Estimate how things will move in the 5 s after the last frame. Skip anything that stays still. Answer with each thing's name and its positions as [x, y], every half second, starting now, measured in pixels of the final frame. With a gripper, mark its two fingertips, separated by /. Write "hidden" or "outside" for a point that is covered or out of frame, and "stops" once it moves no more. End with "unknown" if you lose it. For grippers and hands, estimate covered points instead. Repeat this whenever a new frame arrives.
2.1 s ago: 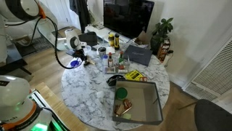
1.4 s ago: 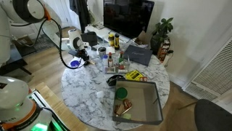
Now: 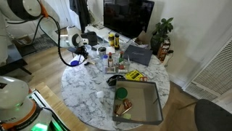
small wooden block: [87, 60] [86, 55] [85, 49] [85, 47] [86, 47] [87, 48] [88, 53] [89, 56] stops
gripper: [87, 58]/[86, 58] [88, 54]/[87, 53] [86, 48]/[85, 47] [86, 43]/[85, 42] [87, 43]/[86, 42] [89, 43]/[88, 43] [90, 44]/[86, 42] [92, 40]/[87, 36] [92, 43]/[89, 39] [92, 43]/[89, 39] [93, 45]/[91, 40]

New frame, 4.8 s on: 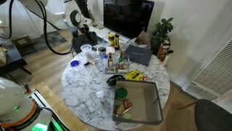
small wooden block: [92, 62] [92, 62] [92, 62] [92, 62] [92, 62] [92, 62] [92, 62] [92, 63] [93, 60] [94, 56] [92, 52]
gripper: [93, 43]/[90, 38] [93, 48]/[92, 42] [92, 54]/[93, 48] [92, 59]/[93, 54] [93, 62]/[95, 56] [93, 64]/[95, 58] [93, 64]/[95, 60] [94, 65]/[95, 62] [94, 63]/[95, 62] [95, 57]/[95, 56] [94, 50]/[94, 48]

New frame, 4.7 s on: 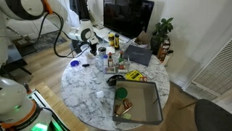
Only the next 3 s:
small wooden block: [94, 55] [91, 50] [87, 46] [87, 46] [88, 50] [89, 56] [89, 56]
gripper: [95, 55]/[96, 54] [91, 48]/[91, 46] [86, 46]/[86, 44] [89, 47]/[89, 45] [89, 47]/[89, 46] [89, 45]/[88, 40] [83, 42]/[81, 38]

